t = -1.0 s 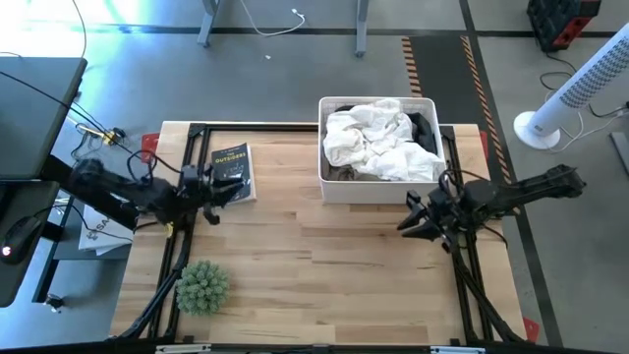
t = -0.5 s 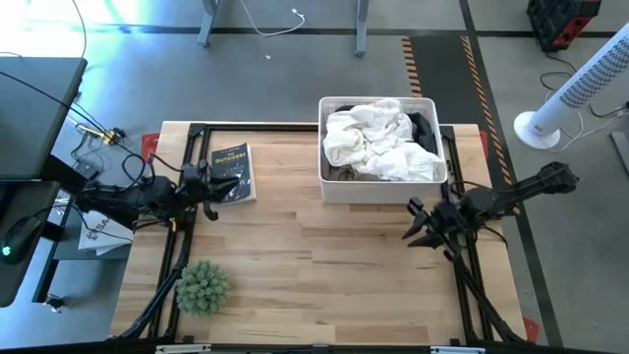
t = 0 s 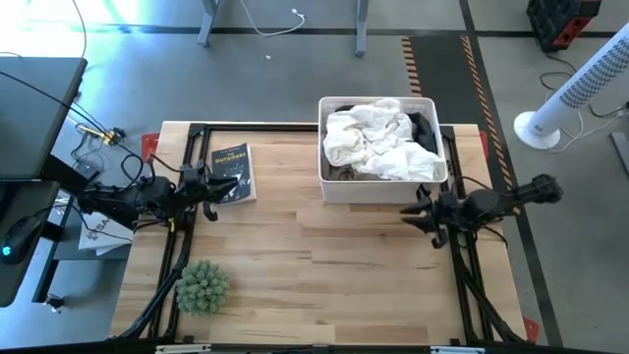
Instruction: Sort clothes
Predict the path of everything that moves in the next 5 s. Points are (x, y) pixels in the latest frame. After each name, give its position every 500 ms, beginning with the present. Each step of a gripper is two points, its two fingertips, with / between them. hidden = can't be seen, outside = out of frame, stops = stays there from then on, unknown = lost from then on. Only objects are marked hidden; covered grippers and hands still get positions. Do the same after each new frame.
robot's left gripper: (237, 178)/(238, 181) (237, 179)/(238, 181) (241, 186)/(241, 189) (241, 187)/(242, 190) (245, 187)/(246, 188) (246, 186)/(246, 187) (244, 184)/(245, 185) (243, 177)/(243, 178) (242, 174)/(243, 175) (244, 177)/(244, 177) (249, 202)/(249, 203)
robot's right gripper: (403, 220)/(401, 213) (395, 193)/(395, 188) (388, 210)/(388, 205) (399, 204)/(398, 198) (396, 204)/(396, 199) (396, 209)/(395, 203) stops

